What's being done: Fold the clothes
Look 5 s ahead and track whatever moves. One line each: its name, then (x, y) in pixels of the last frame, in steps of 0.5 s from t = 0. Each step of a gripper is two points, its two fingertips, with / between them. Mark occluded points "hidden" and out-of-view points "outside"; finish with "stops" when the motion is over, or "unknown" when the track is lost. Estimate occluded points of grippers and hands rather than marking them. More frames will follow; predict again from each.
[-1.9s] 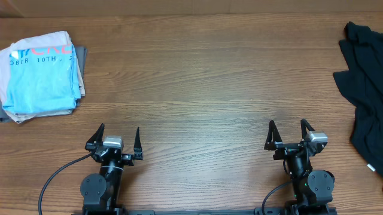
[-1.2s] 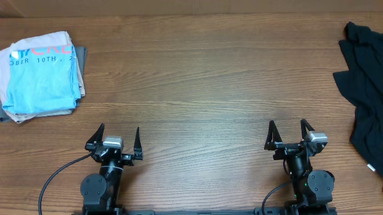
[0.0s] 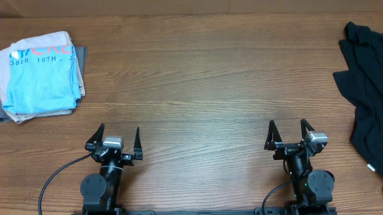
robot's right gripper: (270, 123)/(300, 121) (270, 123)/(300, 121) (271, 124)/(300, 123) (298, 123)/(333, 120) (303, 91)/(343, 100) (333, 81)/(367, 97) (359, 98)/(381, 113) (361, 112)/(380, 127) (364, 111)/outside (362, 115)/(376, 129) (355, 125)/(360, 131)

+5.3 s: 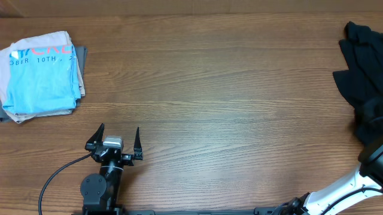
black T-shirt: (370, 92) (372, 84) (368, 81) (350, 78) (308, 76) (271, 73) (267, 73) stops
robot's right gripper: (364, 122)/(365, 122) outside outside (318, 41)/(318, 41) (224, 47)/(225, 47) (183, 54)/(187, 54) (187, 57)/(203, 54) (289, 74)/(301, 79) (281, 100)/(292, 109) (281, 108)/(291, 118) (287, 118)/(287, 118)

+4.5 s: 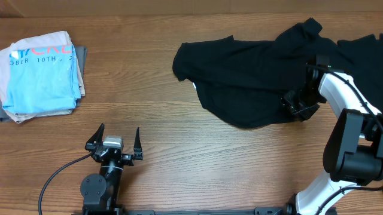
black T-shirt: (267, 73) (267, 73) (267, 74) (267, 75) (266, 81) (252, 92) (246, 97) (243, 100) stops
robot's right gripper: (281, 108)/(291, 118) (287, 118)/(287, 118) (283, 128)/(283, 128) (278, 146)/(278, 146) (264, 166)/(265, 166) (222, 182)/(222, 182) (204, 187)/(204, 187) (197, 187)/(198, 187) (193, 183)/(208, 184) (220, 121)/(240, 125) (297, 99)/(297, 99)

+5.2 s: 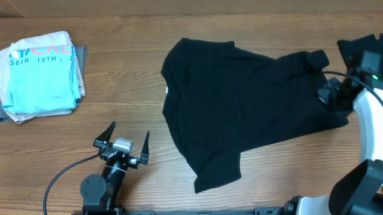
black T-shirt: (242, 101) (242, 101) (245, 103) (252, 107) (259, 110) (259, 110) (259, 110) (259, 110) (259, 110) (257, 109) (255, 109)
robot's left gripper: (115, 124)/(147, 132) (117, 124)/(149, 133) (119, 124)/(150, 134) (122, 124)/(152, 135) (127, 123)/(157, 138) (126, 66)/(157, 88) (182, 6)/(205, 28) (195, 25)/(213, 43) (197, 46)/(197, 46) (184, 51)/(184, 51) (176, 64)/(176, 64)
robot's right gripper: (323, 104)/(323, 104) (327, 117)/(327, 117) (341, 135)/(341, 135) (350, 148)/(350, 148) (355, 150)/(355, 150) (340, 88)/(356, 114) stops

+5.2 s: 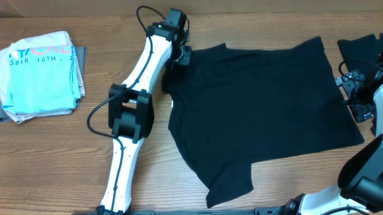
black T-shirt: (255, 109) (255, 109) (255, 109) (255, 109) (255, 109) (258, 111) stops
robot's left gripper: (180, 62)/(185, 63) (176, 41)/(190, 45) (170, 52)/(183, 55) (181, 54)/(186, 55) (184, 50)/(184, 50) (217, 70)/(217, 70) (231, 98)/(241, 107) (197, 63)/(223, 67) (213, 82)/(234, 78) (206, 78)/(224, 70) (205, 81)/(221, 74)

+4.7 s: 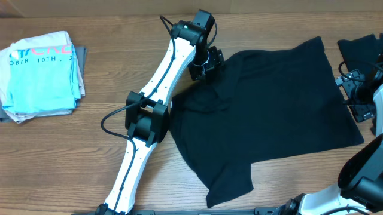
black T-shirt: (260, 112) (260, 112) (260, 112) (260, 112) (260, 112) (260, 112) (259, 111) (256, 105) stops
robot's left gripper: (205, 77)/(223, 69) (207, 82)/(221, 74) (206, 79)/(219, 73) (203, 79)/(215, 72) (205, 78)/(211, 75) (208, 76)/(208, 76) (203, 57)/(203, 57) (160, 17)/(172, 15) (167, 29)/(167, 29) (179, 41)/(179, 41) (178, 50)/(178, 50)

